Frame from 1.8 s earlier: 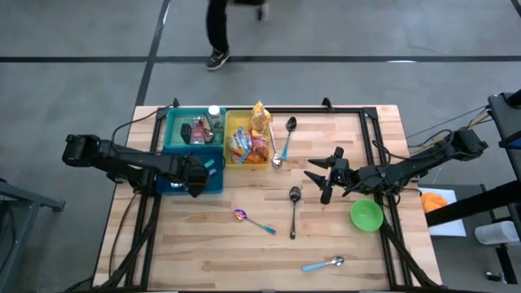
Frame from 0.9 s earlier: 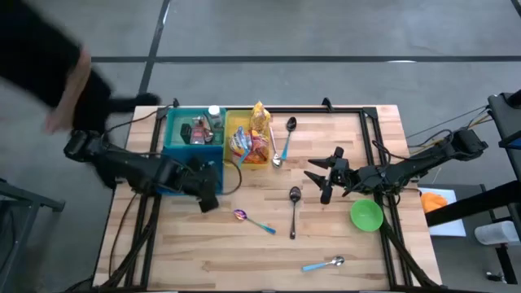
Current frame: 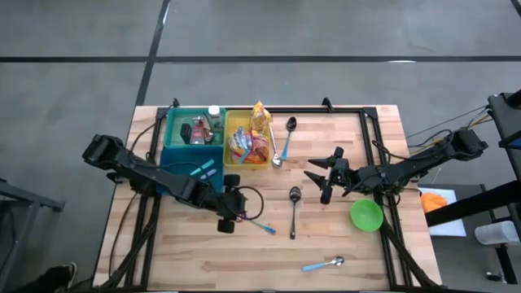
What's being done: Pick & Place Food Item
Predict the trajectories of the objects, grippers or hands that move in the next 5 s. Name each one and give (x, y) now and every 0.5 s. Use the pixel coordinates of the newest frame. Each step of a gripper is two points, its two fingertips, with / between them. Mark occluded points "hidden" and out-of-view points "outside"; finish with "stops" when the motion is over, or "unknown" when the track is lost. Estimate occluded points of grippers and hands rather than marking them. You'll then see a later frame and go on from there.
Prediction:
iridescent spoon: (254, 221) (254, 221) (254, 221) (254, 221) (254, 221) (254, 221) (254, 221) (254, 221) (242, 206) (231, 191) (210, 174)
robot's left gripper: (247, 199)/(246, 210) (252, 200)/(251, 211) (251, 203)/(249, 214) (251, 213)/(247, 223) (253, 213)/(250, 223) (253, 213)/(249, 223) (250, 218)/(249, 223) (249, 220)/(249, 221) (252, 217)/(252, 217) (237, 197)/(237, 197) (201, 171)/(201, 171)

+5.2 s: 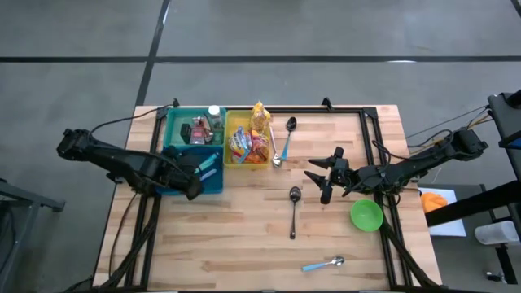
iridescent spoon: (199, 167) (196, 170) (194, 176) stops
robot's left gripper: (195, 169)/(195, 169) (192, 174)/(192, 174) (193, 178)/(193, 178) (191, 176)/(195, 181) (198, 173)/(203, 179) (222, 162)/(225, 170) stops

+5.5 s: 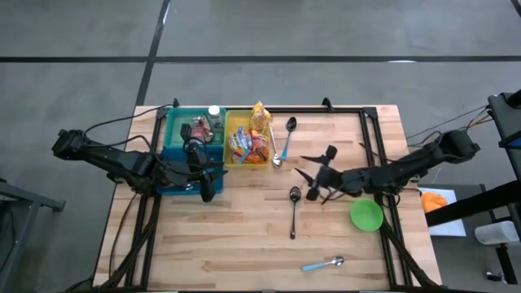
robot's right gripper: (296, 168)/(301, 157) (282, 169)/(284, 159) (279, 175)/(280, 165) (279, 169)/(279, 160) (279, 173)/(279, 163) (277, 175)/(277, 165) (277, 169)/(277, 160) (277, 167)/(277, 158) (275, 166)/(275, 156) (278, 165)/(279, 157) (279, 162)/(279, 161)

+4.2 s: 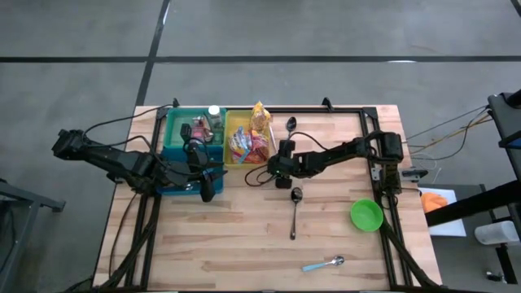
silver spoon: (274, 147) (275, 147) (276, 146) (277, 150) (282, 149) (277, 159) (266, 197) (254, 219) (247, 221) (242, 223) (236, 220)
robot's right gripper: (277, 166)/(278, 156) (278, 165)/(279, 159) (279, 162)/(279, 161) (279, 164)/(279, 163) (285, 162)/(285, 162) (286, 172)/(286, 172) (270, 205)/(270, 205) (255, 223)/(255, 223) (245, 226)/(245, 226) stops

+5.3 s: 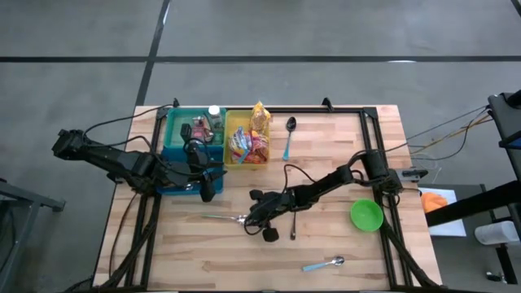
robot's left gripper: (224, 163)/(227, 171) (224, 163)/(227, 171) (224, 163)/(227, 171) (224, 163)/(227, 171) (224, 163)/(227, 171) (224, 163)/(227, 171) (224, 163)/(227, 171) (224, 162)/(227, 171) (224, 164)/(227, 171) (231, 174)/(234, 181) (244, 183)/(250, 198)
robot's right gripper: (246, 225)/(245, 222) (245, 226)/(243, 219) (253, 215)/(251, 207) (286, 194)/(285, 186) (307, 185)/(306, 177) stops

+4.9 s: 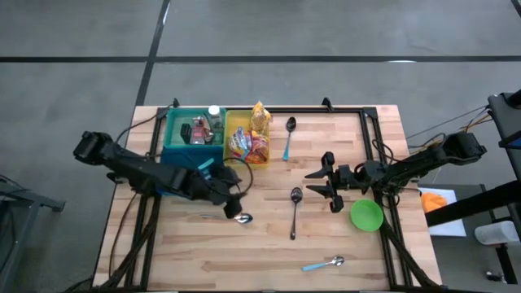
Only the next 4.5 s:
robot's left gripper: (242, 180)/(247, 192) (245, 192)/(252, 209) (248, 208)/(257, 225) (245, 215)/(257, 228) (246, 210)/(259, 222) (245, 211)/(257, 222) (243, 211)/(255, 221) (246, 214)/(249, 217) stops

